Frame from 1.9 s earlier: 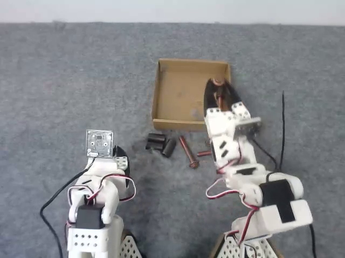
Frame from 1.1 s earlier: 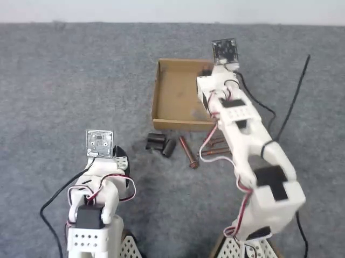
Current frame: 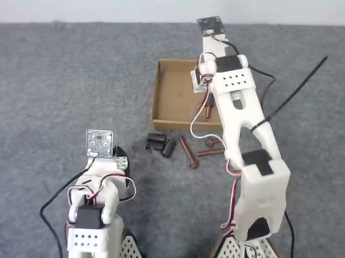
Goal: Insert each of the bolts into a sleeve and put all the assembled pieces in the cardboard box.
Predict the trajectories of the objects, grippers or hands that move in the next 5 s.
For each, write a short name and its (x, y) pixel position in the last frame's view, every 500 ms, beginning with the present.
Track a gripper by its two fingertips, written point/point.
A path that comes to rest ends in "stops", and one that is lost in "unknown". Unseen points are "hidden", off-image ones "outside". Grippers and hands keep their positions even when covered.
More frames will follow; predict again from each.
black sleeve: (169, 148) (169, 148) (169, 148) (169, 148) hidden hidden hidden hidden hidden (197, 162) (222, 168)
right gripper: (203, 94)/(219, 92) (194, 110)/(209, 106) (184, 141)/(198, 136) (172, 148)/(187, 145) (170, 150)/(185, 150) (166, 149)/(181, 149) (163, 148)/(178, 148) (163, 148)/(176, 148) (171, 153)/(182, 151) (191, 161)/(202, 160) (217, 166)/(228, 166)

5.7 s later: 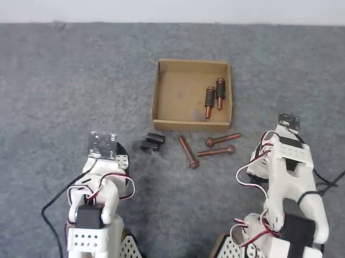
left gripper: (114, 143)/(118, 142) (95, 136)/(99, 135) (77, 131)/(80, 131) (75, 126)/(79, 126) (93, 117)/(97, 118) (167, 128)/(172, 132) (203, 144)/(208, 154) (209, 146)/(214, 159) (211, 143)/(216, 158) (219, 141)/(224, 155) (222, 145)/(225, 155)
right gripper: (253, 172)/(264, 175) (253, 173)/(264, 176) (252, 174)/(264, 177) (252, 174)/(264, 177) (252, 174)/(264, 177) (271, 174)/(281, 180) (277, 175)/(287, 181) stops

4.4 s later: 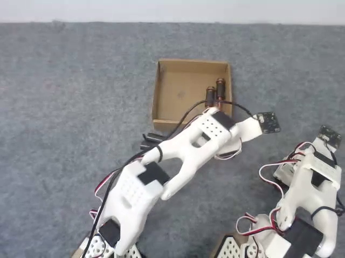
black sleeve: hidden hidden hidden hidden hidden hidden hidden (271, 175) (251, 147) (227, 112) (203, 77)
left gripper: (218, 141)/(223, 155) (222, 144)/(225, 155) (221, 149)/(223, 156) (210, 142)/(213, 148) (188, 124)/(193, 129) (164, 115)/(170, 118) (119, 121)/(126, 122) (97, 144)/(104, 143) (94, 150)/(101, 148) stops
right gripper: (278, 175)/(288, 181) (278, 175)/(288, 181) (278, 175)/(288, 181) (278, 175)/(288, 181) (278, 175)/(288, 181) (278, 175)/(288, 181) (278, 175)/(288, 181) (269, 171)/(280, 176) (246, 144)/(258, 145) (221, 110)/(233, 110) (196, 76)/(209, 74)

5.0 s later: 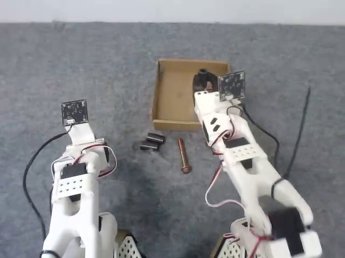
black sleeve: (203, 77) (197, 98) (191, 119) (183, 137) (170, 145) (163, 149) (165, 148) (165, 148) (167, 147) (172, 144) (175, 140)
copper bolt: hidden hidden hidden hidden hidden hidden (129, 107) (145, 100) (155, 106) (165, 121) (165, 124)
left gripper: (93, 150)/(101, 148) (93, 149)/(101, 148) (94, 149)/(101, 147) (94, 147)/(102, 146) (96, 142)/(103, 140) (105, 126)/(113, 125) (125, 102)/(133, 101) (140, 93)/(150, 93) (149, 98)/(160, 99) (160, 115)/(170, 116) (160, 117)/(171, 119)
right gripper: (196, 76)/(209, 74) (190, 97)/(202, 94) (185, 118)/(196, 114) (177, 137)/(189, 132) (164, 146)/(174, 139) (157, 152)/(167, 142) (159, 151)/(168, 141) (159, 151)/(169, 141) (161, 149)/(171, 140) (166, 145)/(176, 137) (169, 141)/(180, 134)

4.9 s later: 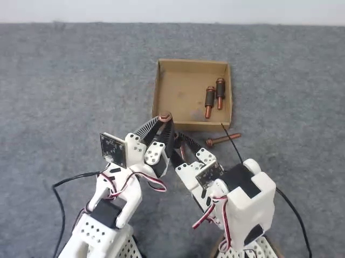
copper bolt: (165, 124) (165, 123) (162, 121) (160, 115) (163, 115) (167, 117) (170, 118) (170, 118) (170, 118) (173, 117) (176, 116)
left gripper: (160, 117)/(171, 119) (160, 116)/(171, 118) (157, 114)/(167, 115) (155, 108)/(166, 109) (157, 108)/(169, 109) (161, 110)/(172, 111) (165, 111)/(176, 113) (165, 111)/(176, 113) (165, 111)/(176, 113) (167, 110)/(178, 111) (170, 109)/(181, 110)

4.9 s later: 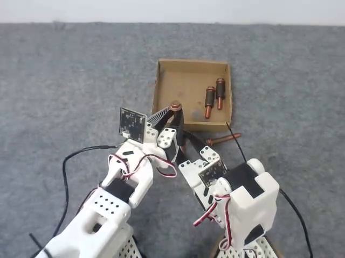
black sleeve: (179, 138) (181, 134) (182, 133) (183, 132) (185, 131) (185, 131) (185, 131) (188, 129) (199, 125) (200, 111) (198, 94)
copper bolt: (176, 114) (176, 120) (178, 124) (181, 126) (184, 128) (186, 130) (185, 130) (188, 129) (199, 125) (200, 111) (198, 95)
left gripper: (170, 108)/(181, 109) (170, 113)/(181, 115) (172, 119)/(183, 119) (172, 121)/(188, 123) (173, 122)/(192, 127) (170, 122)/(193, 127) (153, 112)/(179, 115) (121, 109)/(129, 109) (96, 129)/(100, 129) (93, 137)/(96, 136) (93, 140)/(97, 140)
right gripper: (173, 138)/(184, 131) (175, 134)/(186, 127) (176, 133)/(188, 127) (178, 131)/(189, 125) (179, 130)/(191, 124) (180, 129)/(192, 123) (179, 129)/(192, 123) (182, 128)/(194, 122) (193, 123)/(206, 118) (194, 109)/(207, 105) (192, 92)/(205, 89)

